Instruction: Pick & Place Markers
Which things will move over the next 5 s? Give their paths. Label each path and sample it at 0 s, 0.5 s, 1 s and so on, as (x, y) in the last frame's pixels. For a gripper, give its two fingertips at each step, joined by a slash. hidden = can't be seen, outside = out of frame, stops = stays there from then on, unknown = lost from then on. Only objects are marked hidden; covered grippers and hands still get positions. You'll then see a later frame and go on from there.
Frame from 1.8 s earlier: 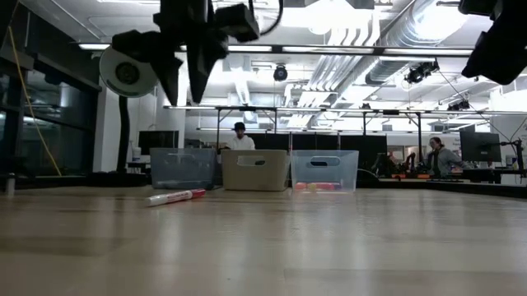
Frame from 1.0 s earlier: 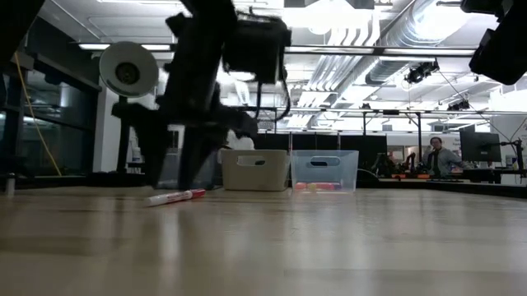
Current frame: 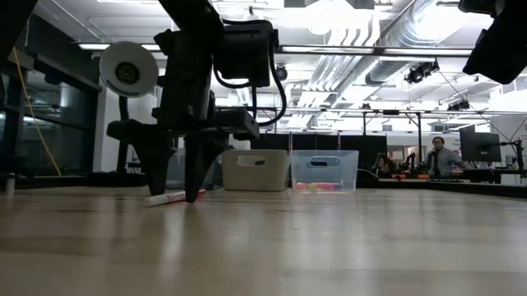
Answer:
white marker with red cap: (176, 197) (181, 198) (185, 198) (191, 187) (199, 153) (203, 121) (201, 128) (198, 143) (197, 155) (195, 160) (192, 169)
robot's left gripper: (146, 220)/(176, 223) (155, 223)/(172, 225) (160, 224)/(167, 225) (169, 213)/(174, 214) (195, 159)/(199, 159) (197, 120)/(200, 120) (194, 128)/(198, 128) (192, 142)/(195, 142) (192, 158)/(195, 159) stops
robot's right gripper: (476, 58)/(469, 70) (471, 58)/(464, 70) (471, 58)/(465, 70) (474, 58)/(468, 70) (484, 61)/(476, 73) (489, 65)/(482, 77) (482, 65)/(475, 77) (460, 65)/(457, 76) (455, 64)/(452, 75) (458, 62)/(455, 74) (463, 63)/(460, 75)

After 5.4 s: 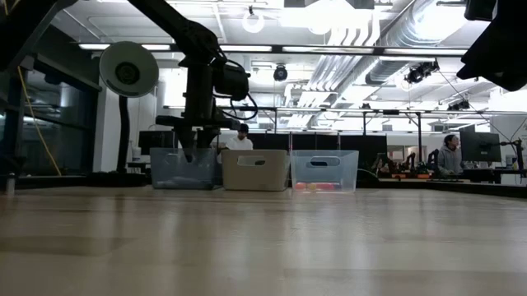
robot's left gripper: (190, 160)/(199, 162) (198, 151)/(207, 152) (227, 129)/(236, 127) (203, 107)/(213, 96) (182, 98)/(188, 84) (168, 87)/(171, 73) (158, 97)/(161, 83) (153, 80)/(154, 67) (137, 72)/(135, 58) (127, 56)/(118, 44) (134, 69)/(132, 65)
robot's right gripper: (464, 63)/(461, 75) (466, 58)/(462, 71) (465, 33)/(459, 47) (460, 22)/(453, 37) (428, 36)/(425, 49) (412, 45)/(408, 58) (407, 67)/(404, 79) (409, 68)/(405, 79) (409, 70)/(405, 80) (408, 76)/(404, 86) (412, 53)/(407, 64)

